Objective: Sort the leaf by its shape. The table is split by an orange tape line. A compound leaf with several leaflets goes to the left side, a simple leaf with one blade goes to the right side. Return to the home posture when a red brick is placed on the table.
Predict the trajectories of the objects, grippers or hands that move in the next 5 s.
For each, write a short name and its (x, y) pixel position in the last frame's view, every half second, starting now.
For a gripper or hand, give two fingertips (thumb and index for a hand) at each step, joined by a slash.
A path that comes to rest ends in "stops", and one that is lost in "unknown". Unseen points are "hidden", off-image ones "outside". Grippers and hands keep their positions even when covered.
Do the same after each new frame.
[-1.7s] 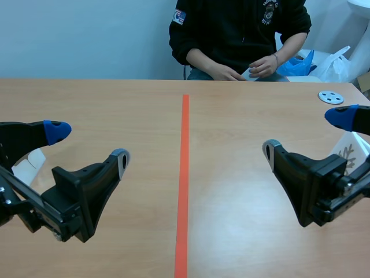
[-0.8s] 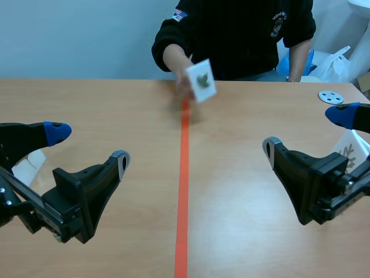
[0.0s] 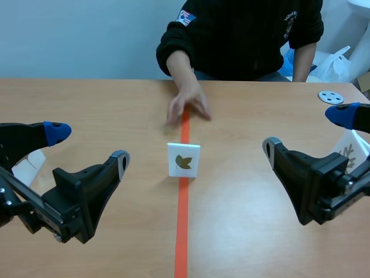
square white card with lobed leaf: (184, 160) (184, 160) (184, 160) (184, 160) (184, 160) (186, 161) (190, 162) (187, 160) (185, 158) (163, 149) (116, 146)
hand on the left: (210, 118)/(175, 122) (203, 79)/(196, 83) (206, 80)/(200, 85) stops
hand on the right: outside outside (269, 81)/(277, 83) (268, 81)/(276, 83) (269, 81)/(276, 83) (269, 81)/(277, 83) (270, 81)/(277, 83) (270, 81)/(278, 83) (271, 81)/(278, 83) (271, 81)/(279, 83) (274, 50)/(276, 55)
robot's left gripper: (71, 134)/(123, 153) (74, 134)/(125, 159) (90, 143)/(133, 170) (122, 148)/(156, 172) (157, 152)/(188, 177) (165, 147)/(196, 170) (183, 156)/(203, 171) (174, 149)/(188, 156) (180, 152)/(182, 153) (173, 146)/(173, 146) (114, 140)/(114, 140)

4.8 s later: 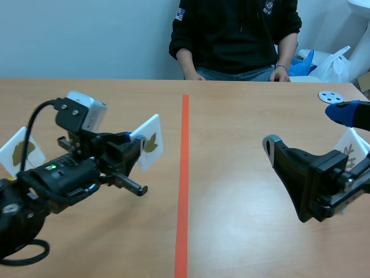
square white card with lobed leaf: (147, 142) (71, 151) (33, 188) (24, 190) (18, 192) (18, 192) (18, 192) hidden hidden hidden hidden
tall white card with slender grass spike: hidden hidden hidden hidden hidden hidden hidden hidden (325, 56) (261, 41) (195, 98)
hand on the left: (205, 80)/(199, 85) (206, 80)/(199, 85) (206, 80)/(199, 85) (206, 80)/(199, 85) (206, 80)/(199, 85) (210, 80)/(203, 86) (215, 80)/(211, 86) (220, 79)/(217, 83) (263, 63)/(266, 69) (247, 52)/(249, 59) (197, 113)/(188, 118)
hand on the right: (271, 81)/(279, 83) (278, 5)/(272, 13) (282, 81)/(288, 85) (284, 81)/(291, 84) (290, 78)/(298, 79) (294, 66)/(299, 68) (282, 72)/(285, 75) outside (312, 53)/(325, 56) (273, 63)/(275, 72) (283, 83)/(290, 87)
robot's left gripper: (141, 140)/(142, 140) (63, 149)/(63, 149) (25, 188)/(25, 188) (13, 192)/(14, 192) outside/(26, 178) (16, 145)/(65, 152) (77, 137)/(126, 159) (88, 140)/(137, 162) stops

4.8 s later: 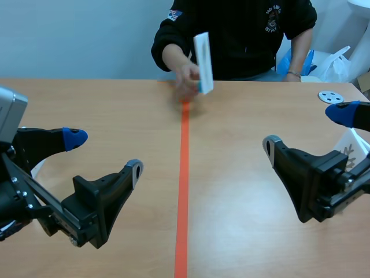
tall white card with slender grass spike: (203, 63) (182, 151) (182, 151) (182, 151) (182, 151) (182, 151) (186, 152) (189, 153) (183, 151) (149, 133) (62, 153)
hand on the left: (198, 76)/(197, 87) (195, 169)/(175, 165) (210, 93)/(201, 93) (210, 80)/(203, 85) (210, 81)/(203, 86) (210, 81)/(203, 86) (210, 81)/(203, 86) (210, 81)/(203, 86) (209, 84)/(202, 89) outside outside
hand on the right: (283, 83)/(290, 87) outside outside (279, 59)/(280, 69) outside outside outside outside (279, 82)/(286, 87) (282, 84)/(288, 89) (282, 85)/(288, 89)
robot's left gripper: (88, 140)/(137, 162) (88, 140)/(137, 162) (89, 141)/(138, 167) (87, 151)/(128, 172) (133, 163)/(169, 182) (158, 153)/(193, 171) (175, 150)/(199, 163) (189, 150)/(198, 155) (193, 151)/(194, 151) (162, 122)/(162, 123) (56, 149)/(57, 149)

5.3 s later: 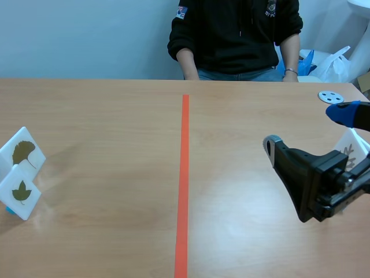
red and green brick flower: hidden hidden hidden hidden hidden (341, 62) (313, 68) (278, 76) (243, 88) (211, 114) (189, 138)
hand on the left: outside outside (198, 82)/(191, 89) (196, 79)/(188, 82) (196, 79)/(188, 81) (215, 80)/(208, 83) (228, 80)/(222, 84) (238, 80)/(232, 84) (242, 86)/(233, 89) (219, 119)/(198, 117) (206, 142)/(173, 138)
hand on the right: (282, 85)/(288, 89) (307, 62)/(313, 63) (288, 69)/(293, 70) outside outside (339, 60)/(348, 54) (310, 66)/(319, 63) (273, 73)/(282, 74) (244, 79)/(252, 83) outside outside
robot's left gripper: outside outside outside outside outside outside outside/(4, 135) (51, 151)/(95, 166) (89, 144)/(135, 161) (94, 143)/(140, 161) (94, 142)/(140, 160)
robot's right gripper: (272, 139)/(330, 112) (272, 139)/(330, 112) (272, 133)/(330, 106) (272, 133)/(330, 106) (272, 131)/(331, 104) (272, 131)/(331, 104) (272, 131)/(331, 105) (277, 131)/(337, 107) (279, 141)/(338, 117) stops

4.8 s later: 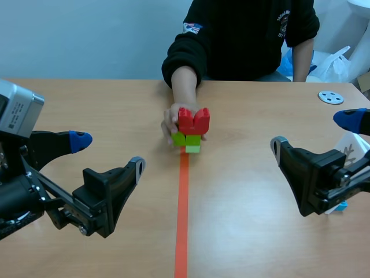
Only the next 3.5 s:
red and green brick flower: (191, 129) (186, 151) (182, 163) stops
hand on the left: (205, 139)/(177, 133) (206, 147)/(168, 144) (208, 99)/(175, 104) (205, 87)/(188, 92) (202, 80)/(196, 85) stops

